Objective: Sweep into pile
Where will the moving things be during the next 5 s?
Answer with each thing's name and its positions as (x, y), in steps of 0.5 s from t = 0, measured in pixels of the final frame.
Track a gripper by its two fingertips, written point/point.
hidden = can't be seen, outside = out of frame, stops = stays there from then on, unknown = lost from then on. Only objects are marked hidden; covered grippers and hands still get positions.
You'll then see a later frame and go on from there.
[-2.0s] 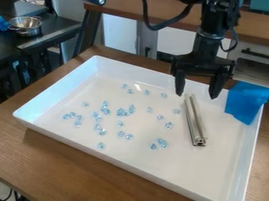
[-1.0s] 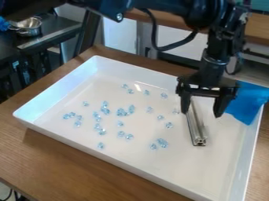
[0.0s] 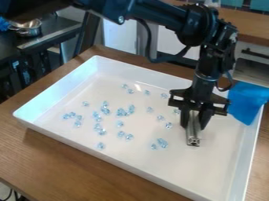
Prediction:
silver aluminum bar: (192, 120) (175, 121) (138, 118) (101, 115) (64, 112) (100, 116) (140, 119) (177, 123) (176, 136) (161, 138) (123, 130)
light blue crystal beads: (120, 116) (117, 116) (103, 116) (88, 117) (74, 118) (75, 118) (75, 118) (75, 118) (75, 118) (74, 117) (70, 114)
black robot gripper: (184, 128)/(202, 130) (166, 128)/(183, 130) (129, 125)/(145, 127) (91, 122)/(108, 123) (54, 119)/(71, 120) (91, 125)/(108, 125) (132, 130)/(150, 128) (169, 133)/(188, 131) (169, 144)/(186, 144) (152, 146)/(170, 146) (113, 136)/(129, 139)

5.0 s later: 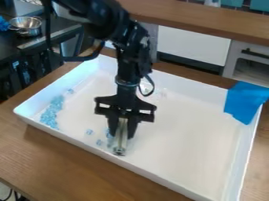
silver aluminum bar: (123, 130) (101, 118) (86, 112) (72, 106) (63, 99) (86, 89) (139, 86) (175, 101) (172, 102) (161, 100) (143, 91)
light blue crystal beads: (70, 114) (67, 105) (64, 104) (63, 104) stops
white tray with blue tape: (147, 123) (143, 118) stops
black robot gripper: (113, 136)/(129, 139) (91, 122)/(106, 128) (77, 115)/(91, 123) (63, 108)/(78, 116) (53, 103)/(67, 112) (78, 91)/(92, 98) (130, 90)/(145, 97) (165, 106)/(180, 112) (162, 107)/(177, 114) (151, 105)/(165, 111) (135, 98)/(149, 102)

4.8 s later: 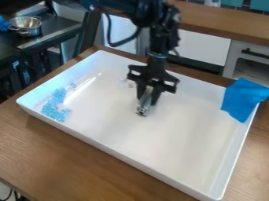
silver aluminum bar: (148, 94) (135, 86) (126, 86) (116, 89) (103, 93) (91, 99) (82, 104) (72, 110) (80, 109) (112, 101) (145, 102)
light blue crystal beads: (62, 104) (61, 104) (60, 104) (59, 104) (58, 105) (55, 107) (53, 111) (51, 114) stops
white tray with blue tape: (143, 118) (143, 118) (143, 118) (143, 118) (143, 118) (144, 119) (144, 120) (145, 122) stops
black robot gripper: (139, 100)/(153, 105) (128, 94)/(142, 96) (120, 94)/(135, 93) (110, 96)/(125, 94) (98, 100)/(112, 96) (86, 106)/(101, 102) (75, 112)/(91, 109) (65, 118)/(82, 116) (71, 118)/(89, 117) (104, 110)/(121, 108) (137, 111)/(154, 109)

